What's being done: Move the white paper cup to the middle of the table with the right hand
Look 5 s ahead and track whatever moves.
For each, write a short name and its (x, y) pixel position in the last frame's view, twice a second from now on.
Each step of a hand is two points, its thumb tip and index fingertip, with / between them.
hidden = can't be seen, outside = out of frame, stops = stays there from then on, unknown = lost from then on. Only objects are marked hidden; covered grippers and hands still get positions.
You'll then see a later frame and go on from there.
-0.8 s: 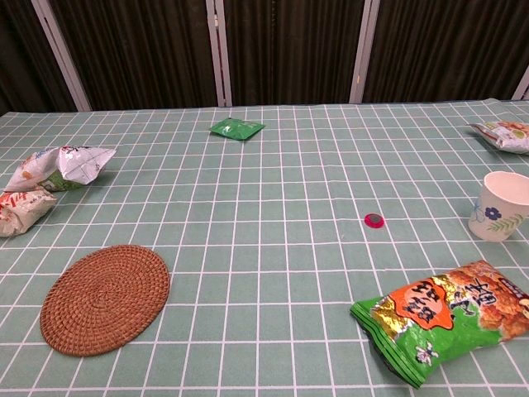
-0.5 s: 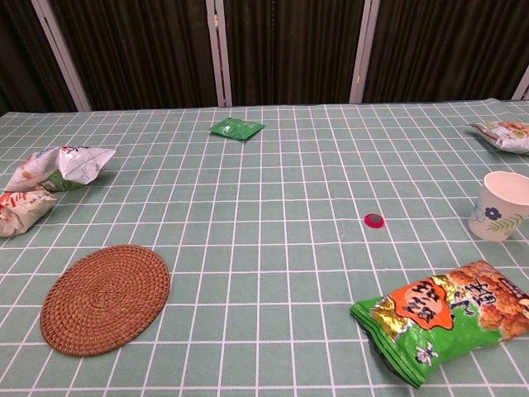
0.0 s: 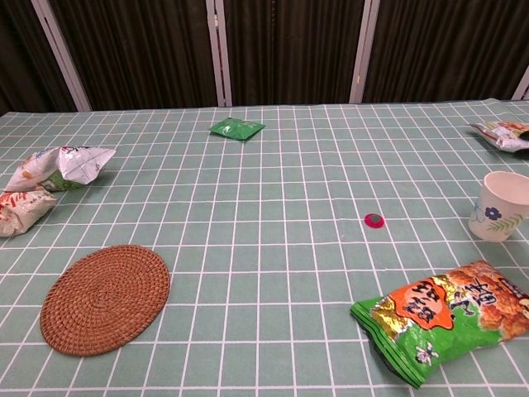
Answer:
white floral paper cup: (502, 207) hidden (507, 207) (520, 210) (492, 201) (424, 212) (376, 231) (377, 243) (389, 260) hidden hidden
silver and black robot hand: (527, 190)/(515, 152) (508, 232)/(423, 220) (519, 234)/(449, 213) (527, 236)/(470, 213) (499, 220)/(444, 195) (426, 231)/(378, 200) (390, 261)/(326, 207) (408, 274)/(319, 212) (406, 282)/(305, 242) (394, 288)/(298, 263) (388, 279)/(309, 258)

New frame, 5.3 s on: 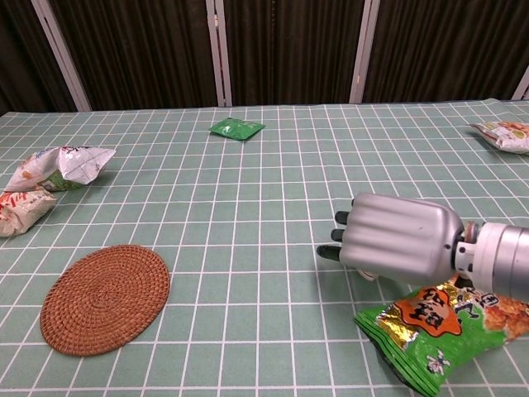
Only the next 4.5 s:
white floral paper cup: (384, 252) (364, 214) (368, 197) (366, 181) (374, 186) (371, 188) (371, 193) (371, 198) stops
silver and black robot hand: (384, 269)/(317, 251) (359, 232)/(307, 193) (353, 201)/(329, 155) (348, 181)/(335, 134) (356, 184)/(346, 138) (351, 194)/(341, 132) (347, 207)/(334, 128) (360, 199)/(339, 111) (379, 184)/(351, 88) outside

